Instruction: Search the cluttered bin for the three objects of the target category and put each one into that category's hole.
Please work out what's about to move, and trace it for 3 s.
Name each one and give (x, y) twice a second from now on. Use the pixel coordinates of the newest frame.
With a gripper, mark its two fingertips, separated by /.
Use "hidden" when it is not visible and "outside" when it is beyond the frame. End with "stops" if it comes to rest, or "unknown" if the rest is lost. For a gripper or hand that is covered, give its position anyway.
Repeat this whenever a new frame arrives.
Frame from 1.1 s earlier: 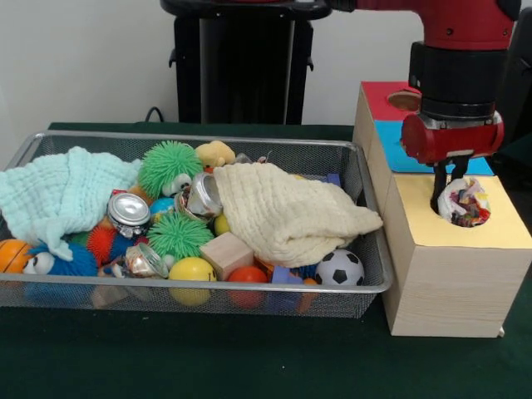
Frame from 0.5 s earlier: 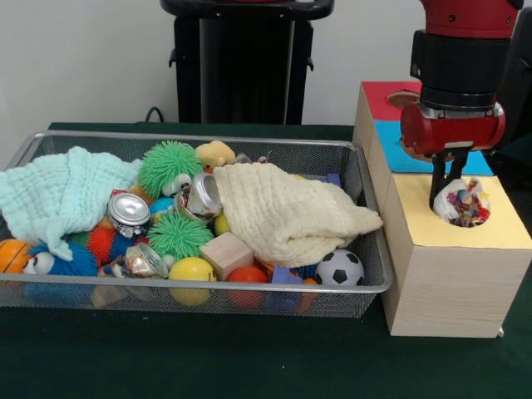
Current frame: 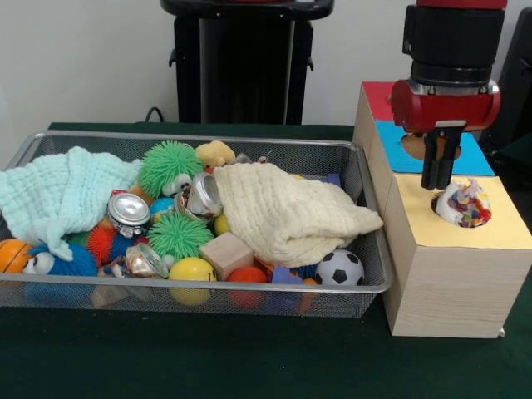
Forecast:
crumpled colorful paper ball: (463, 204) (463, 205) (463, 205) (465, 211) (465, 221) stops
gripper: (431, 188)/(431, 188) (433, 179)/(433, 179) (441, 193)/(441, 193) (445, 210)/(445, 210) (450, 226)/(450, 226) (455, 226)/(455, 226) (459, 186)/(459, 186)

